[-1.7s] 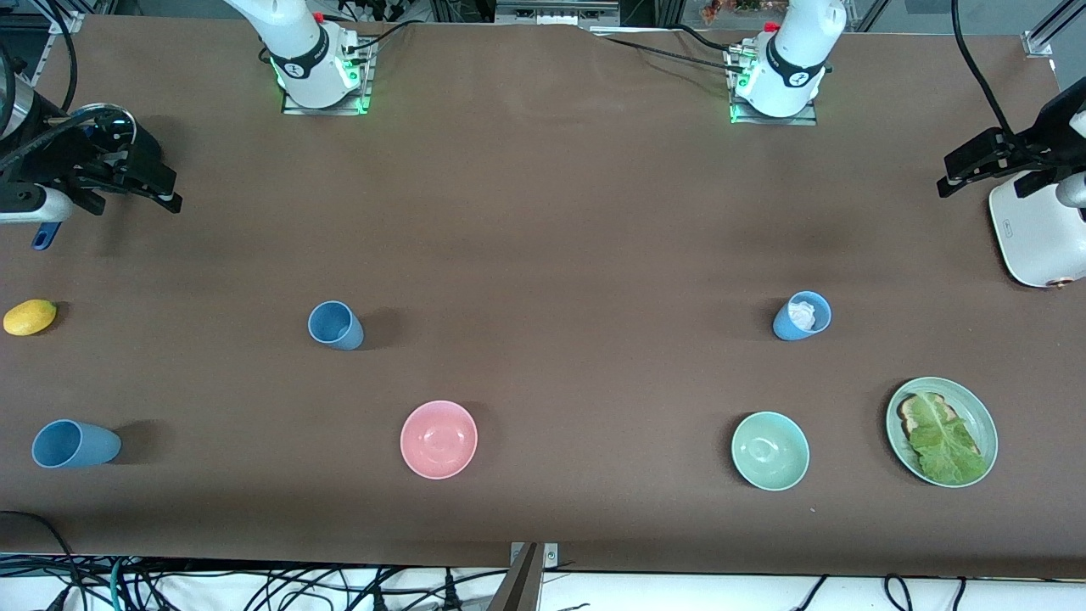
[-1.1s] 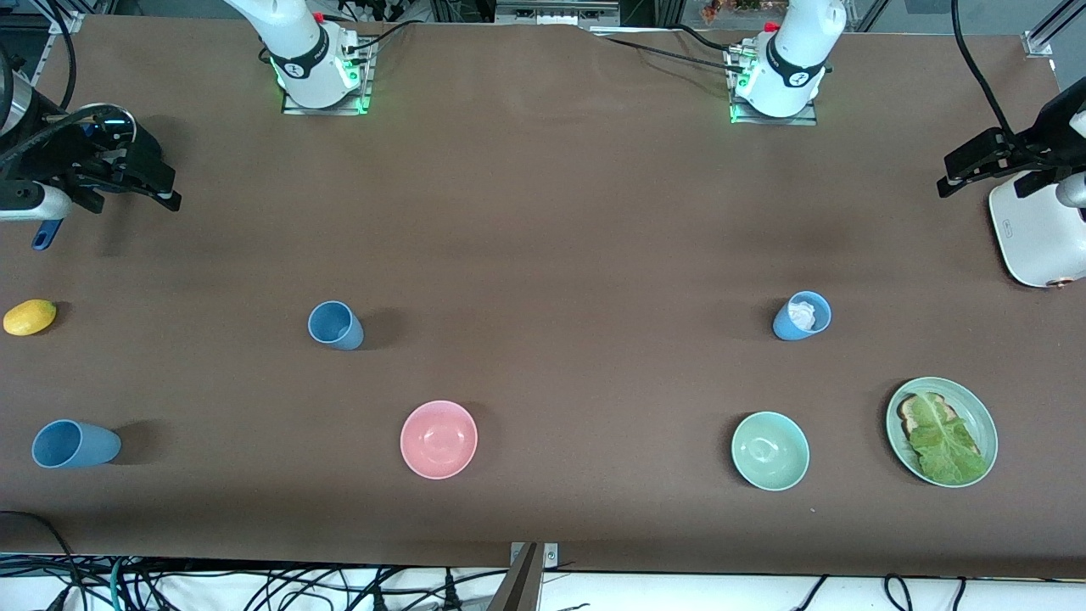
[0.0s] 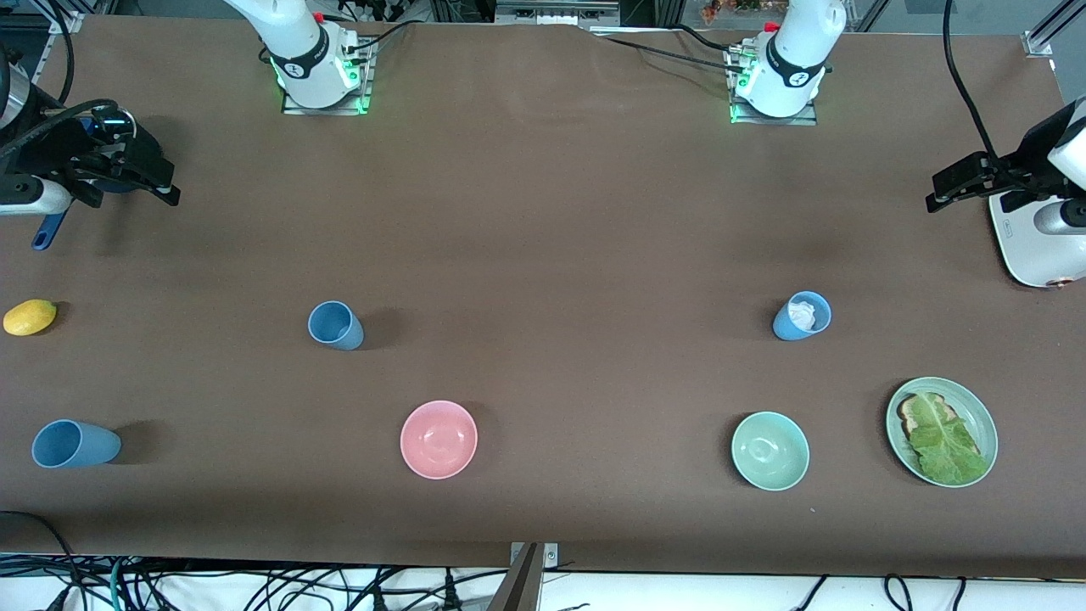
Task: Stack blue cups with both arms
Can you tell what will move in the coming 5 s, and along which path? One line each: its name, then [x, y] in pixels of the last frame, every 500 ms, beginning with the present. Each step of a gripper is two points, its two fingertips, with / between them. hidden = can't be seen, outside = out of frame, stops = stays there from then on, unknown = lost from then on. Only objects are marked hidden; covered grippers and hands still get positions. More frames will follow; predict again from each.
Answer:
robot's left gripper: [931, 204]/[1000, 204] [915, 222]/[981, 222] [901, 236]/[965, 236] [882, 262]/[941, 261] [879, 277]/[938, 277] [875, 314]/[933, 314] [863, 331]/[917, 330] [854, 335]/[906, 334] [841, 340]/[890, 339] [831, 334]/[879, 333] [824, 325]/[872, 325]

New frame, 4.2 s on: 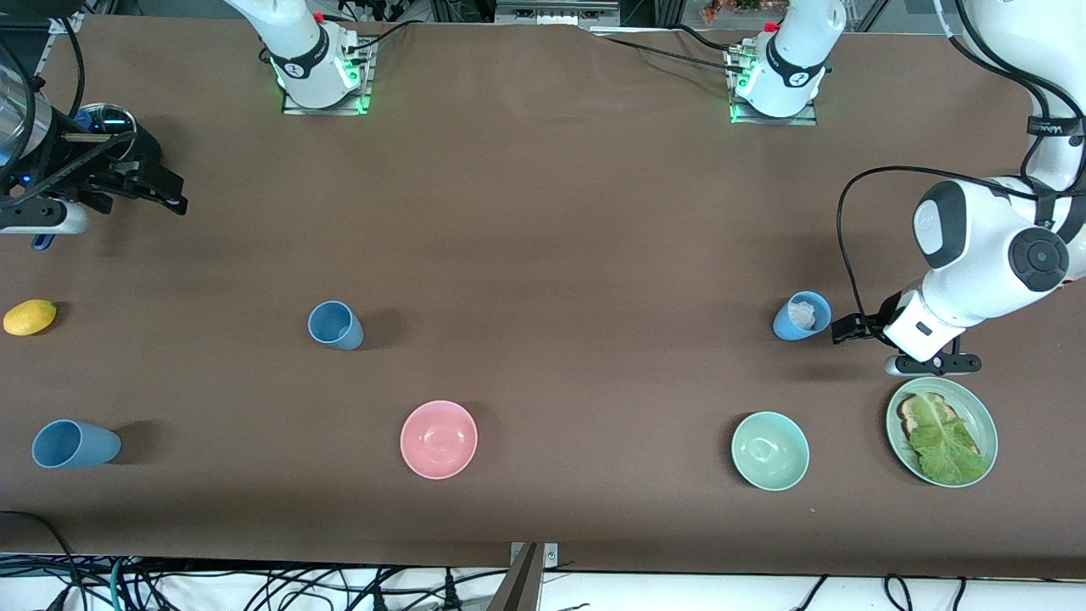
blue cup with crumpled white paper: [803, 316] [803, 316] [803, 316] [803, 316] [803, 316] [803, 316] [807, 317] [812, 319] [828, 308] [815, 299] [777, 290]
robot's left gripper: [836, 339]/[884, 338] [828, 330]/[876, 329] [822, 321]/[870, 321] [817, 317]/[864, 318] [811, 321]/[857, 322] [811, 327]/[846, 327] [827, 329]/[831, 329] [829, 326]/[832, 326] [849, 312]/[853, 313] [850, 301]/[854, 301] [801, 292]/[805, 292]

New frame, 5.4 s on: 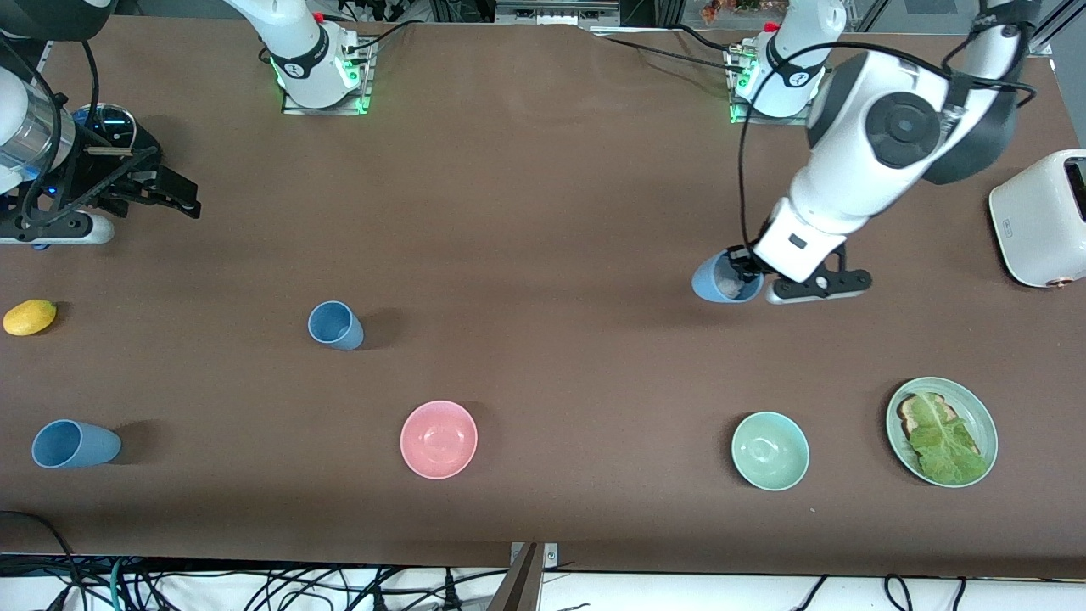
blue cup with crumpled white paper: [726, 278] [626, 250] [586, 261] [553, 275] [542, 294] [543, 304] [539, 305] stops
robot's left gripper: [743, 275]/[748, 275] [647, 246]/[652, 244] [584, 242]/[588, 240] [569, 264]/[572, 262] [554, 287]/[558, 285] [555, 297]/[558, 295] [551, 300]/[556, 297] [534, 304]/[557, 291] [528, 307]/[553, 292] [527, 311]/[561, 295] [534, 296]/[581, 276]
robot's right gripper: [129, 211]/[195, 212] [135, 217]/[201, 218] [158, 238]/[219, 239] [191, 259]/[248, 259] [212, 268]/[267, 268] [241, 298]/[292, 297] [266, 318]/[314, 316] [277, 319]/[324, 317] [286, 320]/[321, 318] [294, 319]/[322, 318] [307, 319]/[314, 319]

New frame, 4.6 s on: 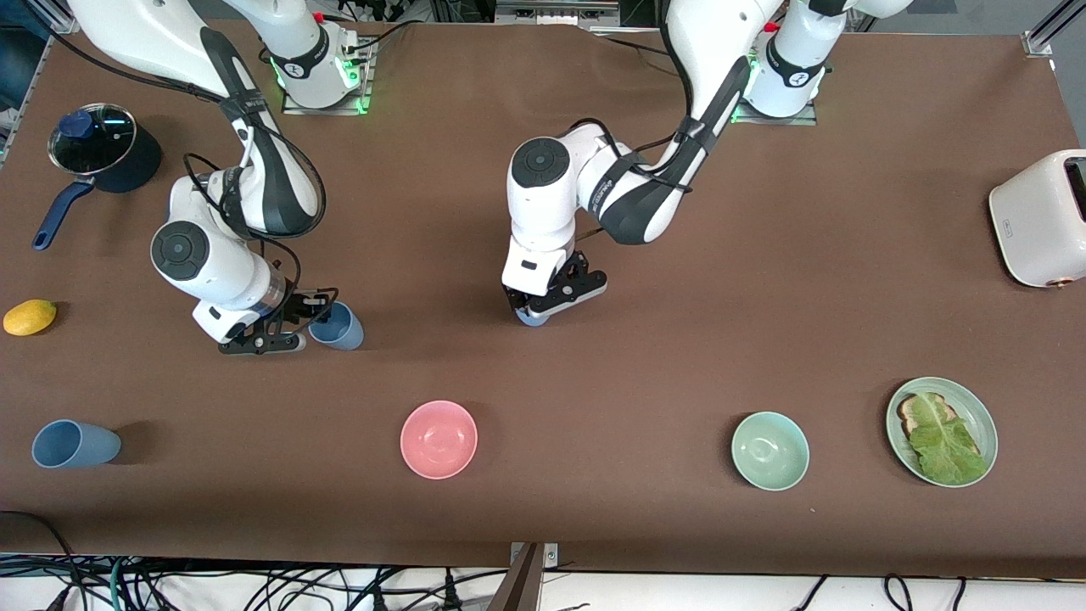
empty blue cup: [336, 324] [330, 325] [325, 326] [319, 327] [388, 312] [462, 295] [519, 284] [534, 285] stops
robot's left gripper: [527, 310]/[563, 294] [538, 292]/[586, 271] [557, 273]/[611, 255] [610, 267]/[672, 254] [680, 265]/[748, 254] [737, 265]/[807, 248] [820, 294]/[893, 285] [870, 310]/[946, 311] [916, 305]/[991, 317] [927, 288]/[1003, 300] [955, 248]/[1037, 259]
robot's right gripper: [295, 319]/[321, 318] [309, 319]/[313, 319] [302, 325]/[304, 325] [290, 328]/[292, 328] [346, 312]/[348, 312] [451, 278]/[453, 279] [498, 275]/[501, 276] [509, 272]/[512, 273] stops

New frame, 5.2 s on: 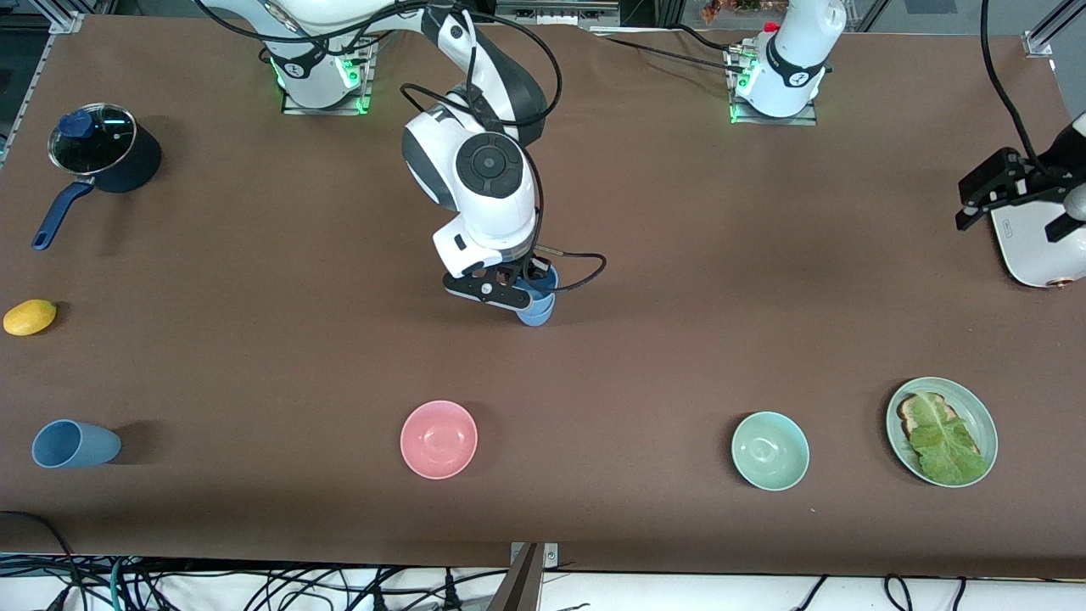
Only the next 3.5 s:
robot's left gripper: [961, 223]/[1045, 233] [960, 198]/[1043, 208] [944, 191]/[1023, 196] [940, 192]/[1019, 197] [934, 200]/[1010, 206] [935, 200]/[1010, 205] [927, 193]/[1001, 198] [918, 187]/[993, 194]
robot's right gripper: [509, 278]/[511, 279] [509, 278]/[511, 278] [494, 274]/[527, 283] [426, 294]/[475, 305] [312, 296]/[373, 301] [191, 253]/[256, 256] [148, 191]/[215, 194] [139, 191]/[206, 195]

